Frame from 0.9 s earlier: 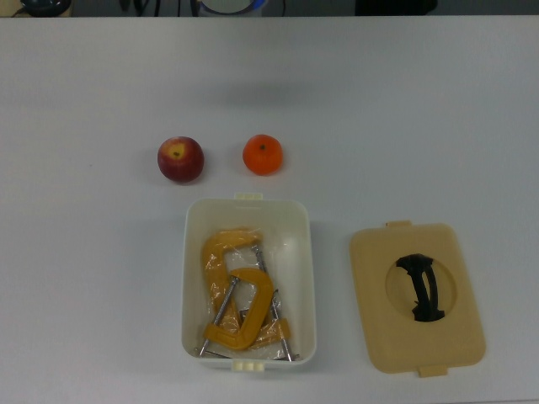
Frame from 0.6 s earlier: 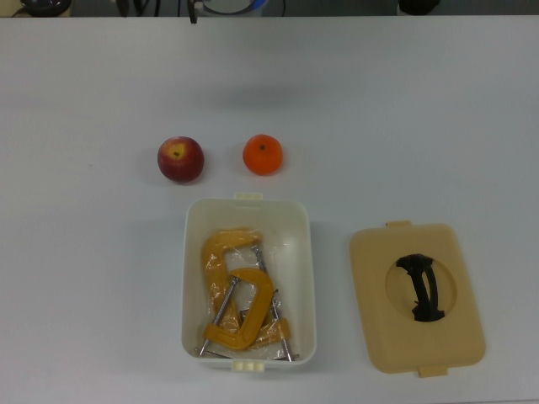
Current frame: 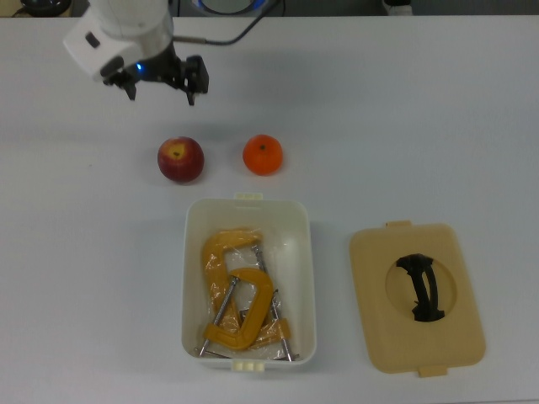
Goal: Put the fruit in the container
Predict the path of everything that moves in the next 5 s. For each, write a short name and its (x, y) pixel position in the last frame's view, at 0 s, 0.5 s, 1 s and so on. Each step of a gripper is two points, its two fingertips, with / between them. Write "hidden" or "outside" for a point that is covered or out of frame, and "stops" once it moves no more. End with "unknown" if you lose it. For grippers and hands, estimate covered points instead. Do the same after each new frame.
red apple: (180, 159) (180, 159) (184, 161) (160, 138) (179, 162) (214, 202) (226, 248) stops
orange mandarin: (263, 155) (263, 155) (263, 155) (263, 155) (263, 155) (263, 155) (263, 155) (264, 155) (268, 156) (255, 164) (252, 189)
gripper: (135, 91)/(190, 95) (153, 143)/(201, 146) (162, 161)/(207, 162) (127, 126)/(180, 129) (142, 155)/(199, 160) (182, 192)/(242, 194) (213, 169)/(270, 170) (242, 143)/(291, 138) (249, 155)/(292, 148) (234, 166)/(276, 163) (227, 188)/(276, 189)

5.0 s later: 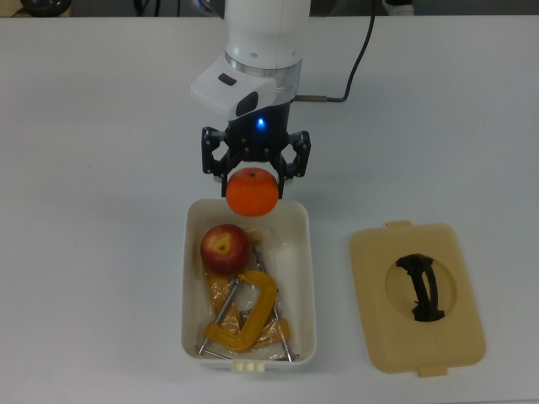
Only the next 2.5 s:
orange mandarin: (252, 191) (253, 217) (275, 247) (280, 253) stops
gripper: (227, 192)/(276, 194) (210, 208)/(268, 214) (192, 153)/(250, 166) (194, 81)/(254, 83) (177, 69)/(239, 68) (177, 68)/(239, 69)

